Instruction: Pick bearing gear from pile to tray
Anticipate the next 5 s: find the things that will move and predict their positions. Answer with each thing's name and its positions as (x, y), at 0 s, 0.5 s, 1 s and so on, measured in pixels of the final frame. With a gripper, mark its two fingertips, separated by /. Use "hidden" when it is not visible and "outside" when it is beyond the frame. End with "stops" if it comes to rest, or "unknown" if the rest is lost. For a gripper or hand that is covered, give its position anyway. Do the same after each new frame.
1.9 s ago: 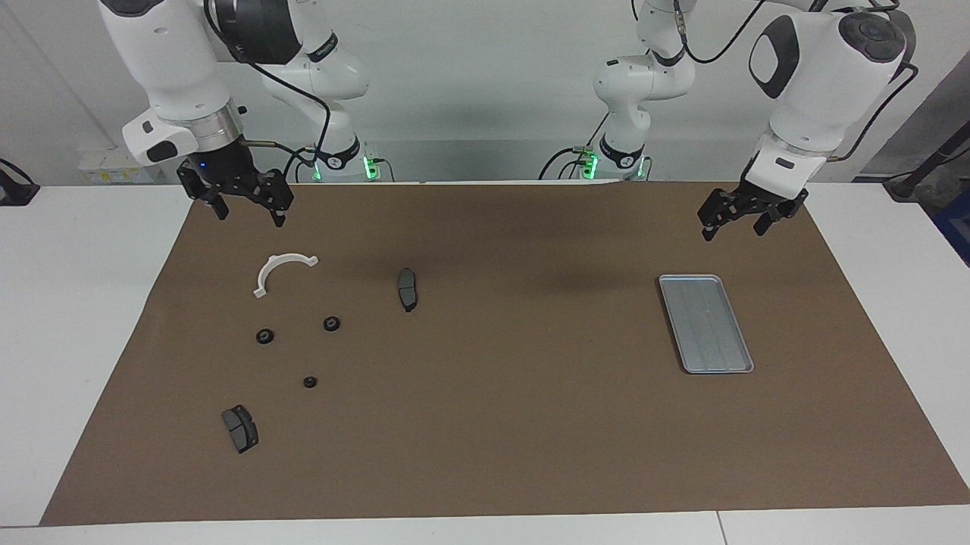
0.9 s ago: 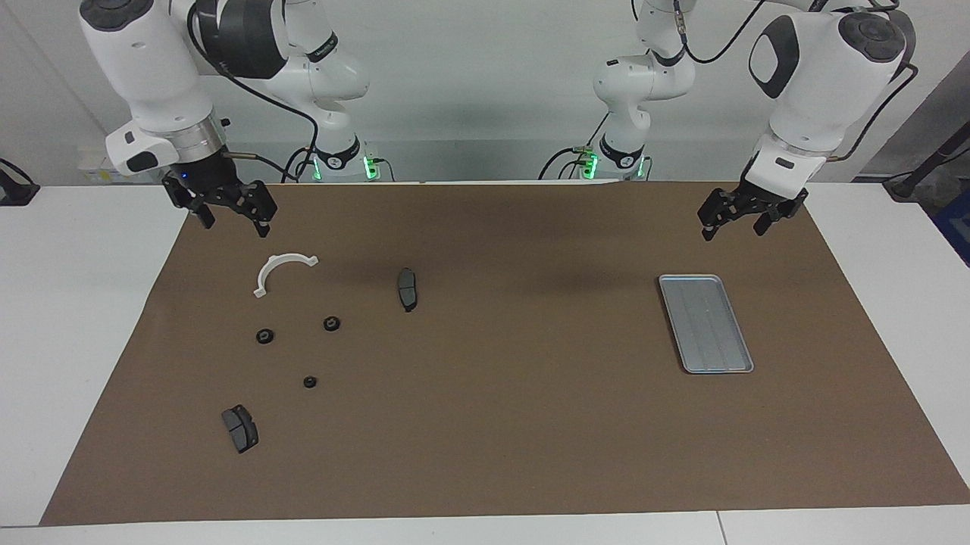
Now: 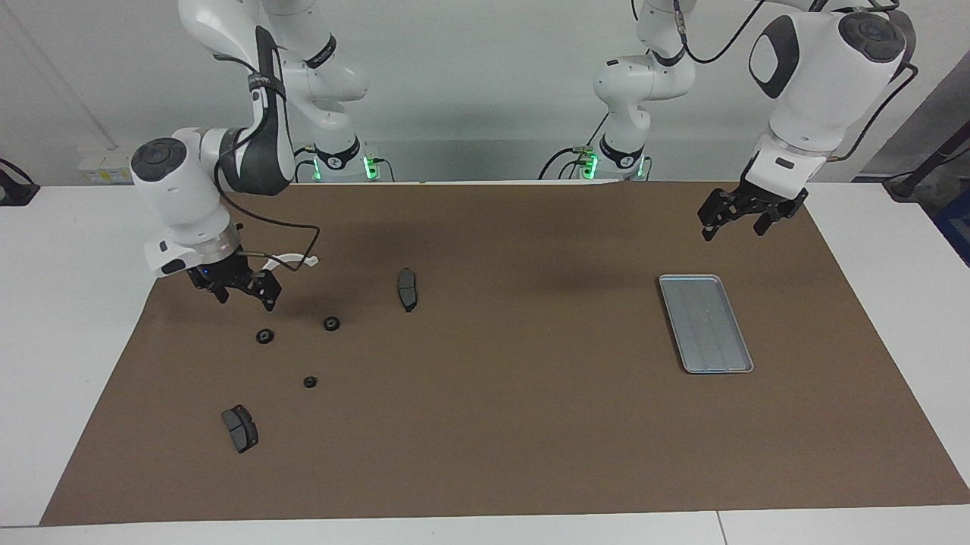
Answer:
black bearing gear: (264, 336) (264, 336) (264, 336) (264, 336) (264, 336) (284, 332) (352, 321) (436, 315) (497, 324) (517, 327) (517, 327)
robot's left gripper: (710, 236)/(758, 230) (708, 234)/(756, 229) (708, 233)/(758, 231) (711, 234)/(761, 233) (707, 240)/(756, 239) (707, 239)/(757, 237) (705, 241)/(754, 239) (703, 242)/(751, 240) (699, 245)/(748, 243) (685, 255)/(732, 251) (610, 292)/(655, 288)
robot's right gripper: (233, 312)/(276, 319) (244, 326)/(284, 332) (245, 327)/(284, 333) (253, 331)/(277, 335) (253, 332)/(276, 336) (267, 332)/(282, 334) (361, 315)/(376, 318) (455, 312)/(469, 314) (509, 326)/(523, 329) (490, 317)/(527, 326) (413, 321)/(453, 331)

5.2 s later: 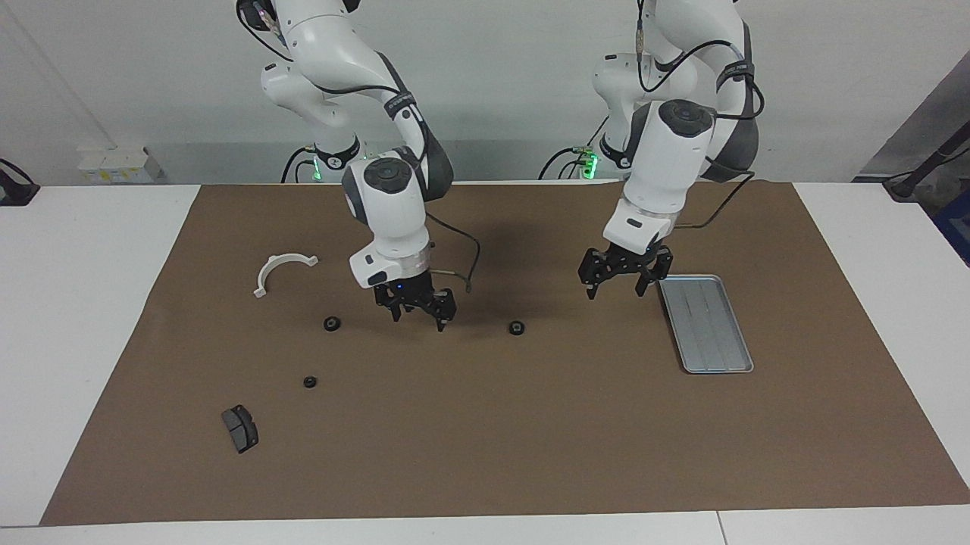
black bearing gear: (517, 327) (517, 327) (517, 327) (517, 327) (517, 327) (517, 327) (517, 327) (517, 327) (518, 328) (639, 348) (703, 346)
black bearing gear: (330, 322) (330, 322) (330, 322) (330, 322) (330, 323) (333, 326) (345, 329) (352, 330) (354, 330) (430, 319) (485, 314)
robot's left gripper: (587, 297)/(632, 295) (522, 309)/(564, 309) (507, 323)/(549, 324) (502, 326)/(543, 329) (501, 328)/(542, 332) (499, 328)/(535, 332) (500, 326)/(529, 330) (508, 328)/(524, 330) (514, 330)/(530, 331) (634, 355)/(650, 350) (718, 340)/(732, 336)
robot's right gripper: (389, 318)/(430, 326) (322, 319)/(363, 323) (309, 320)/(347, 322) (324, 321)/(341, 322) (325, 322)/(340, 323) (332, 328)/(348, 328) (340, 328)/(356, 329) (347, 326)/(363, 327) (349, 326)/(366, 327) (422, 316)/(437, 318) (504, 313)/(518, 315)

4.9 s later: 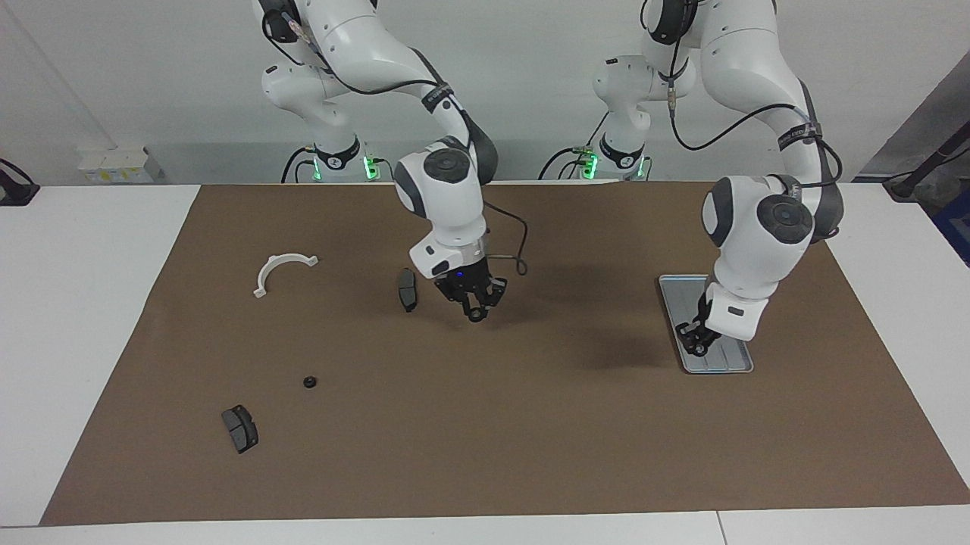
black bearing gear: (696, 348) (726, 341) stops
black bearing gear: (476, 313) (517, 316) (517, 321) (517, 321) (517, 321) (517, 321) (517, 321) (517, 321) (517, 321) (514, 317) (560, 335)
small black bearing gear: (309, 381) (309, 381) (309, 381) (309, 381) (309, 381) (309, 381) (309, 382) (307, 383) (309, 381) (369, 356) (424, 337)
robot's left gripper: (709, 344)/(724, 339) (713, 337)/(727, 333) (719, 332)/(736, 328) (708, 339)/(740, 332) (613, 344)/(645, 338) (518, 336)/(553, 339) (505, 331)/(540, 340) (503, 325)/(528, 333) (504, 318)/(522, 323) (507, 315)/(522, 320) (568, 340)/(584, 342)
robot's right gripper: (494, 312)/(509, 315) (509, 315)/(529, 318) (474, 328)/(515, 334) (402, 347)/(446, 354) (327, 363)/(372, 368) (290, 372)/(334, 374) (302, 380)/(328, 381) (300, 384)/(311, 384) (313, 376)/(324, 377) (381, 349)/(392, 351) (427, 335)/(438, 336)

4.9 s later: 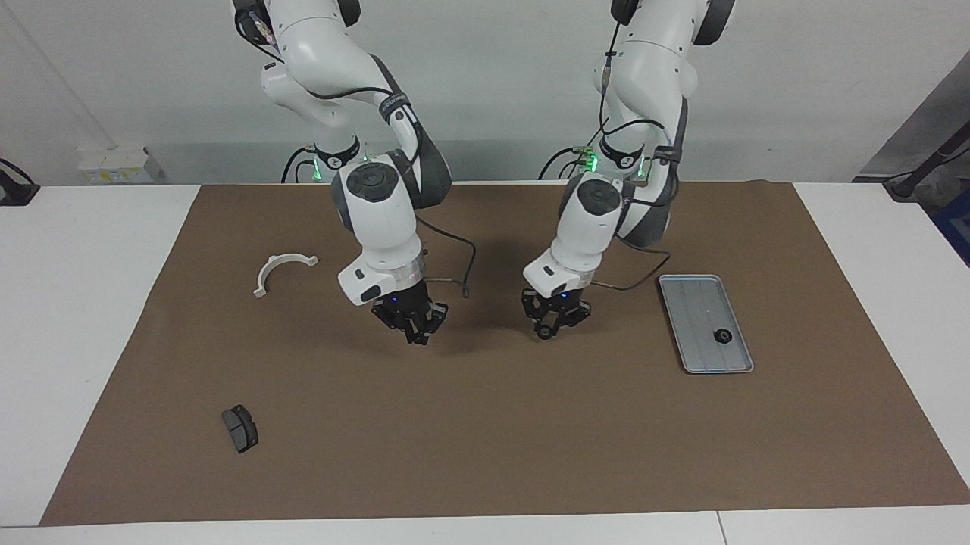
black bearing gear: (544, 332) (613, 346) (695, 317) (701, 312) stops
small black bearing gear: (417, 339) (450, 329) (510, 313) (522, 317) (523, 318) (523, 318) (523, 318) (523, 318) (523, 318) (523, 318) (545, 324)
robot's left gripper: (541, 331)/(557, 335) (664, 338)/(680, 337) (702, 312)/(717, 313) (689, 301)/(721, 306) (661, 313)/(697, 316) (568, 320)/(605, 324) (518, 309)/(547, 317) (510, 314)/(537, 321) (511, 319)/(534, 325) (518, 322)/(530, 325) (529, 327)/(539, 330)
robot's right gripper: (415, 339)/(426, 340) (483, 317)/(493, 318) (514, 313)/(525, 313) (498, 306)/(537, 309) (419, 318)/(463, 323) (287, 308)/(334, 317) (230, 263)/(280, 272) (229, 239)/(280, 249) (237, 231)/(287, 240) (236, 225)/(286, 234) (234, 220)/(284, 230)

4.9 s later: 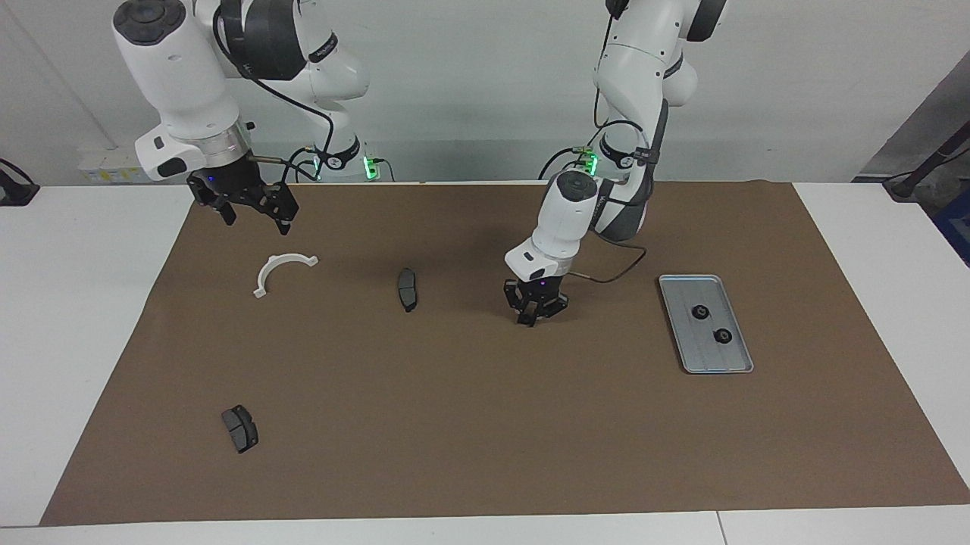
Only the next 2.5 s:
small black bearing gear: (524, 319) (616, 340) (682, 331) (702, 330) stops
robot's left gripper: (521, 323)/(531, 326) (612, 344)/(623, 345) (692, 333)/(703, 334) (692, 328)/(727, 332) (714, 303)/(760, 305) (733, 234)/(783, 235)

